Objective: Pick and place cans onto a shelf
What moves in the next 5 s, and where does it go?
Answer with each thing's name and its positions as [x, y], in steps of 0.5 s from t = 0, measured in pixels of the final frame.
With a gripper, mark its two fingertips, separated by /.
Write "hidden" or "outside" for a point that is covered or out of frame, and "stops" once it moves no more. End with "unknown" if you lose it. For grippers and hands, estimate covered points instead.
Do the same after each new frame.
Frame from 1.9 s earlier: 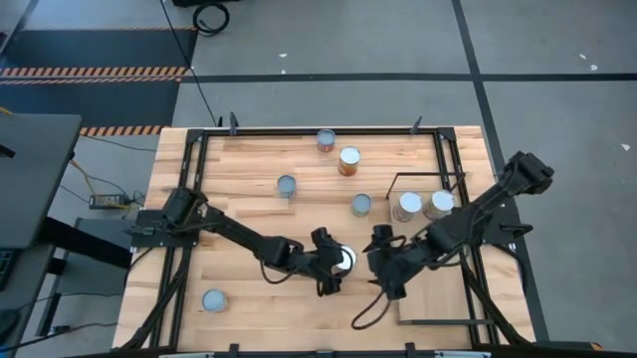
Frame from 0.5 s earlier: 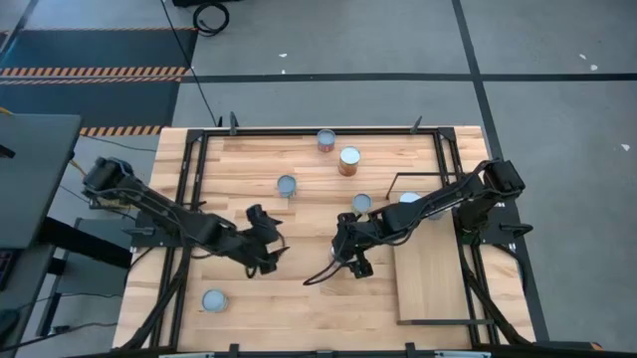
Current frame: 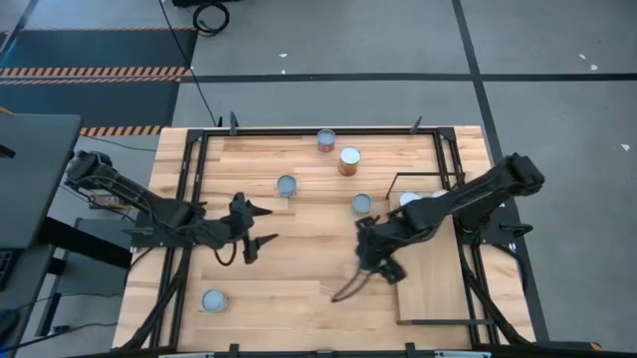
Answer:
tall yellow-orange can: [348, 161] [348, 161] [348, 161] [348, 161] [348, 161] [348, 161] [348, 161] [348, 161] [348, 161] [347, 161] [345, 174]
robot's left gripper: [272, 212]/[278, 234] [271, 211]/[277, 232] [271, 216]/[275, 236] [270, 212]/[274, 232] [270, 207]/[275, 227] [269, 200]/[276, 220] [263, 187]/[273, 208] [264, 189]/[273, 210] [264, 188]/[273, 210] [264, 188]/[273, 210] [270, 201]/[274, 225]
robot's right gripper: [372, 272]/[361, 252] [414, 263]/[400, 244] [421, 256]/[405, 239] [423, 247]/[407, 229] [424, 252]/[407, 232] [416, 251]/[398, 229] [355, 189]/[356, 162] [338, 163]/[350, 145] [340, 160]/[356, 144] [339, 165]/[353, 151] [342, 172]/[348, 153]

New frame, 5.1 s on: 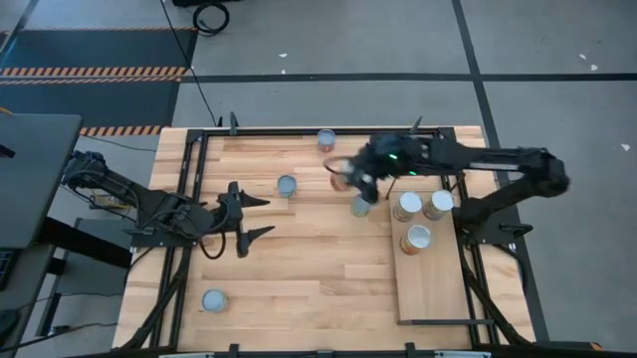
tall yellow-orange can: [344, 176] [406, 217] [454, 237] [447, 233] [444, 240] stops
robot's right gripper: [346, 183]/[349, 162] [409, 223]/[406, 202] [454, 240]/[448, 220] [446, 239]/[443, 218] [445, 252]/[440, 230] [444, 252]/[443, 230] [446, 248]/[448, 224] [445, 246]/[448, 221] [454, 240]/[456, 226] [454, 238]/[454, 237] [451, 239]/[451, 238]

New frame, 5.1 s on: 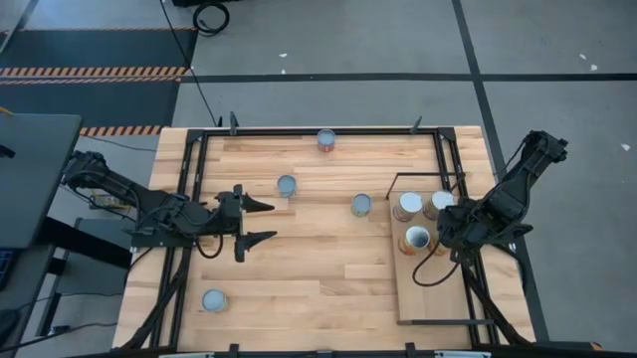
robot's right gripper: [452, 240]/[452, 240] [446, 232]/[446, 232] [377, 221]/[376, 212] [358, 220]/[354, 196] [360, 215]/[357, 192] [359, 217]/[357, 196] [358, 220]/[357, 203] [387, 276]/[384, 255] [423, 292]/[422, 271] [412, 293]/[413, 273] [402, 287]/[418, 276]

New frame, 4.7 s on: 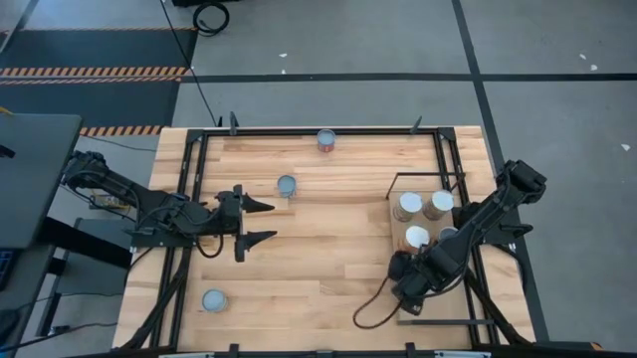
short pale can with grey lid: [287, 187] [287, 187] [287, 187] [287, 187] [287, 187] [287, 187] [287, 187] [287, 187] [303, 203] [315, 214] [317, 216]
robot's left gripper: [275, 208]/[277, 232] [275, 209]/[277, 232] [276, 216]/[276, 239] [276, 222]/[274, 246] [276, 223]/[274, 246] [273, 220]/[273, 243] [271, 182]/[280, 199] [262, 164]/[266, 168] [285, 184]/[285, 184] [297, 220]/[297, 221] [294, 220]/[294, 221]
robot's right gripper: [409, 296]/[416, 277] [407, 279]/[425, 271] [405, 277]/[424, 273] [403, 278]/[426, 274] [404, 270]/[428, 266] [381, 265]/[403, 256] [355, 227]/[368, 204] [346, 219]/[354, 194] [347, 225]/[353, 199] [335, 250]/[336, 222] [321, 255]/[323, 227]

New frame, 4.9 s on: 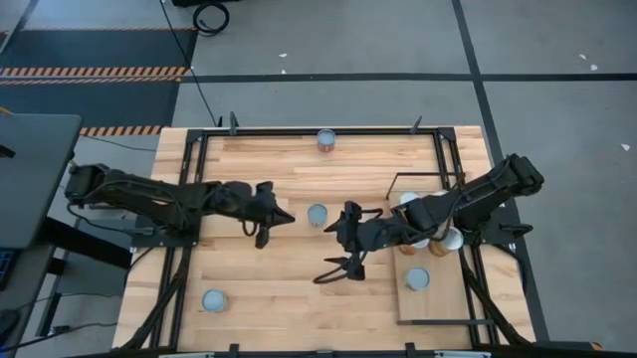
short pale can with grey lid: [317, 216] [317, 216] [317, 216] [317, 216] [317, 216] [317, 216] [317, 216] [318, 216] [318, 216] [338, 223] [389, 247]
robot's right gripper: [325, 259]/[325, 230] [315, 235]/[322, 208] [308, 218]/[320, 196] [306, 206]/[318, 185] [307, 206]/[319, 186] [322, 225]/[329, 202] [318, 221]/[321, 197] [314, 226]/[313, 203] [312, 224]/[311, 204] [326, 229]/[324, 210] [388, 266]/[379, 244]

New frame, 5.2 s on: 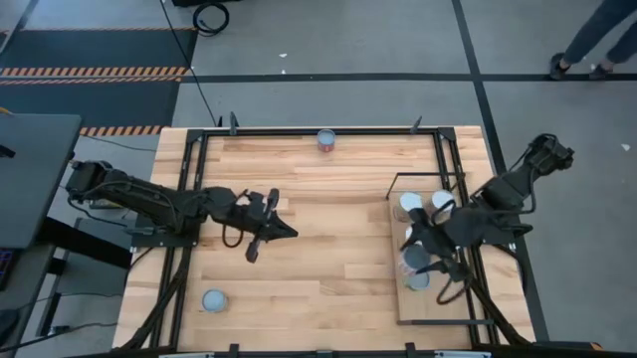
short pale can with grey lid: [414, 260] [434, 269] [454, 278] [453, 281] [450, 283] stops
robot's right gripper: [415, 273]/[402, 251] [452, 283]/[431, 268] [467, 289]/[444, 280] [464, 289]/[442, 283] [460, 291]/[438, 285] [460, 292]/[437, 286] [460, 292]/[436, 284] [460, 289]/[436, 281] [462, 291]/[438, 280] [462, 292]/[437, 281] [441, 285]/[420, 266]

